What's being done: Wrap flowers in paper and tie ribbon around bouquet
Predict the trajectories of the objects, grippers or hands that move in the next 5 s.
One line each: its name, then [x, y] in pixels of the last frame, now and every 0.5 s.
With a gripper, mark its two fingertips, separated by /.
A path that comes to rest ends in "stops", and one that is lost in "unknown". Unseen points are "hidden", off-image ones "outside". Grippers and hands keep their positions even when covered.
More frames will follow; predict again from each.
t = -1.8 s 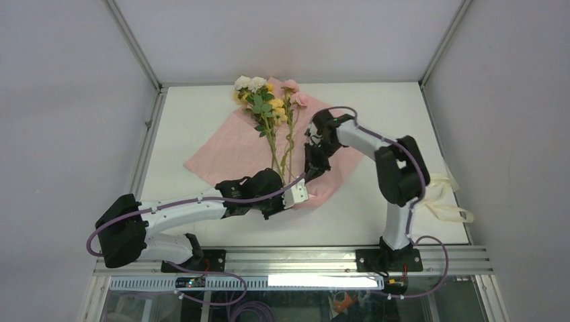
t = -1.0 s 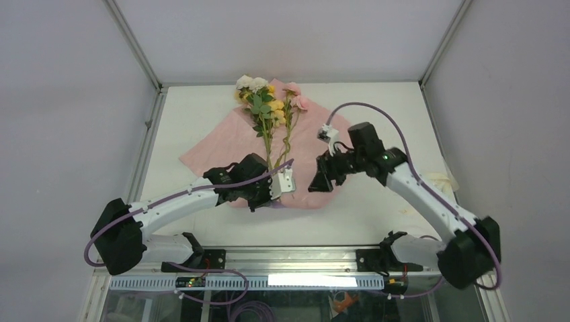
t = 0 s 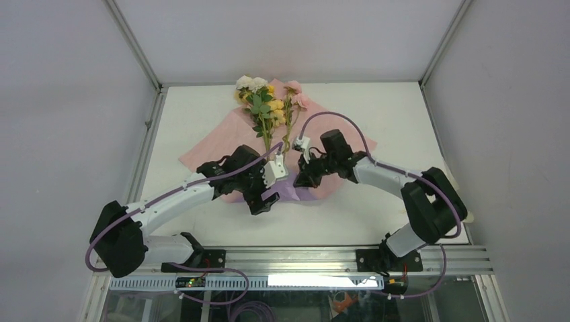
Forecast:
robot's left gripper: [261, 185]/[269, 209] [257, 180]/[259, 192] [262, 182]/[261, 191] [257, 187]/[257, 196] [257, 188]/[256, 197] [255, 191]/[254, 200] [254, 193]/[254, 202] [284, 179]/[286, 184] [273, 185]/[277, 188] stops
robot's right gripper: [293, 186]/[293, 186] [292, 181]/[292, 181] [294, 181]/[296, 179] [297, 196]/[297, 196] [309, 191]/[309, 191] [327, 187]/[327, 187] [303, 196]/[303, 196] [306, 195]/[306, 195] [313, 197]/[313, 197] [338, 194]/[343, 197] [311, 199]/[320, 210]

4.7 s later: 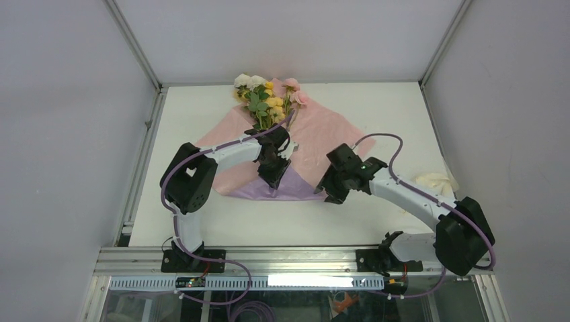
pink and purple wrapping paper: [276, 149] [276, 149] [275, 147] [272, 143] [265, 143] [255, 144] [251, 145] stops
robot's left gripper: [272, 185]/[276, 187] [272, 186]/[276, 188] [273, 185]/[277, 187] [272, 182]/[277, 184] [269, 179]/[275, 180] [271, 177]/[281, 179] [255, 148]/[272, 146] [280, 133]/[300, 139] [272, 128]/[289, 139] [261, 130]/[262, 130] [252, 151]/[252, 151]
robot's right gripper: [317, 192]/[326, 199] [310, 196]/[317, 207] [314, 193]/[314, 193] [305, 176]/[305, 176] [289, 178]/[289, 178] [284, 185]/[284, 185] [279, 189]/[279, 189] [279, 189]/[279, 189] [279, 189]/[279, 189] [279, 189]/[279, 189] [276, 199]/[279, 186]

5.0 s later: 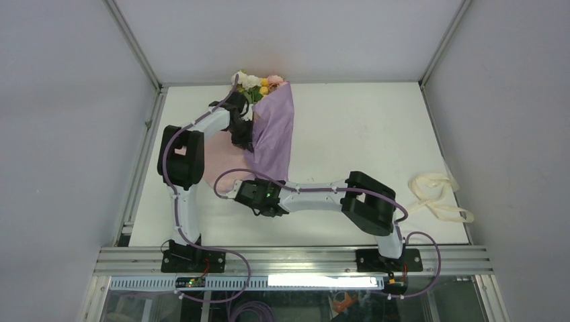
pink and purple wrapping paper: [248, 145] [248, 145] [248, 146] [252, 149] [261, 154] [269, 159] [274, 162] stops
bunch of artificial flowers: [264, 114] [264, 114] [264, 114] [267, 116] [277, 121] [287, 125] [294, 128] [294, 128] [294, 128] [291, 127] [287, 126]
robot's left gripper: [252, 151]/[252, 151] [252, 151]/[253, 150] [250, 149]/[250, 149] [253, 148]/[253, 148] [251, 149]/[251, 149] [268, 155]/[269, 155] [277, 161]/[278, 160] [274, 159]/[277, 157] [263, 130]/[268, 129] [278, 162]/[280, 162] [274, 161]/[277, 160]
robot's right gripper: [278, 198]/[280, 187] [273, 169]/[278, 166] [284, 202]/[284, 202] [293, 143]/[307, 150] [285, 148]/[286, 148] [307, 161]/[307, 161] [330, 164]/[335, 166] [287, 200]/[287, 200] [287, 202]/[287, 202] [286, 204]/[286, 204] [312, 225]/[312, 225]

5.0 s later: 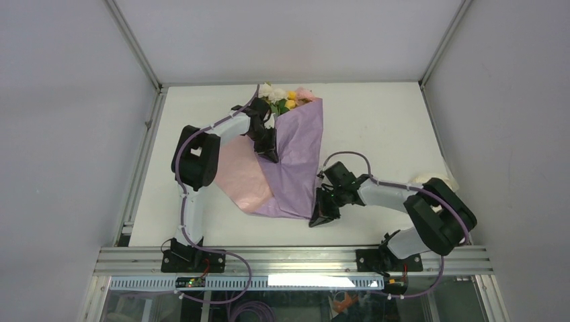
pink and purple wrapping paper: [273, 163] [273, 163] [273, 163] [273, 163] [273, 163] [273, 163] [272, 163] [270, 160] [268, 153] stops
robot's left gripper: [274, 161]/[277, 161] [274, 161]/[277, 160] [273, 160]/[276, 160] [272, 160]/[275, 159] [272, 159]/[275, 159] [271, 159]/[275, 159] [270, 158]/[274, 158] [225, 136]/[244, 133] [198, 162]/[222, 157] [201, 150]/[221, 144] [209, 148]/[223, 144]
robot's right gripper: [310, 225]/[310, 225] [299, 187]/[299, 187] [326, 205]/[326, 205] [304, 216]/[304, 216] [310, 208]/[310, 208] [317, 214]/[317, 214] [277, 183]/[277, 183] [274, 187]/[274, 187] [266, 170]/[266, 170] stops

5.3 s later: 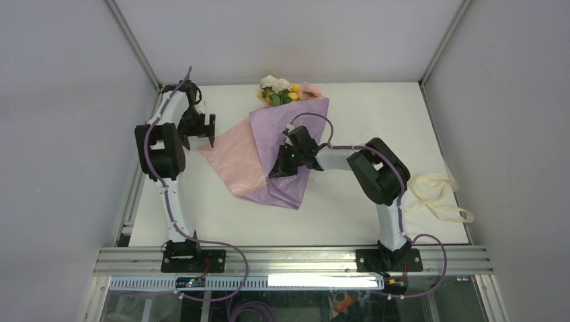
pink and purple wrapping paper: [269, 153] [273, 154] [281, 155] [286, 156] [286, 156] [288, 155] [299, 154] [308, 153] stops
bunch of artificial flowers: [287, 118] [287, 119] [290, 120] [291, 121] [291, 121] [297, 121] [302, 121] stops
robot's left gripper: [190, 149]/[212, 146] [197, 152]/[215, 152] [215, 171]/[236, 166] [240, 206]/[262, 195] [261, 203]/[272, 194] [260, 191]/[260, 191] [279, 175]/[279, 175] [294, 179]/[295, 179] [292, 183]/[292, 183] [290, 184]/[290, 184] [294, 182]/[295, 182]
robot's right gripper: [271, 176]/[271, 176] [273, 177]/[273, 177] [297, 181]/[297, 181] [297, 181]/[297, 181] [295, 181]/[295, 181] [293, 182]/[293, 182] [288, 182]/[288, 182] [290, 180]/[290, 180] [309, 166]/[309, 166] [338, 158]/[346, 166] [317, 172]/[317, 172]

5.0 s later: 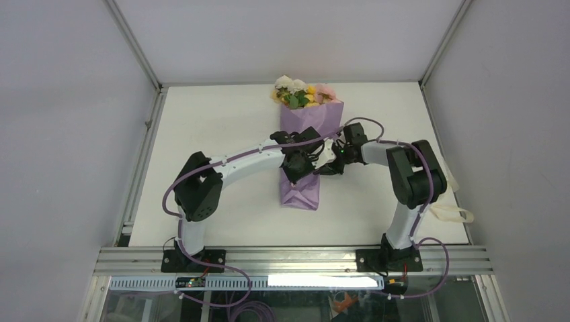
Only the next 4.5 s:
robot's left gripper: [296, 181]/[296, 182] [298, 187]/[298, 187] [295, 194]/[295, 194] [295, 194]/[295, 194] [293, 193]/[294, 196] [297, 186]/[299, 198] [290, 184]/[291, 186] [291, 204]/[292, 207] stops
robot's right gripper: [314, 173]/[314, 173] [302, 173]/[302, 173] [324, 152]/[330, 157] [314, 132]/[327, 143] [312, 154]/[312, 154] [324, 156]/[324, 156] [329, 152]/[329, 152] [334, 153]/[335, 154] [349, 135]/[358, 137] [310, 153]/[327, 163]

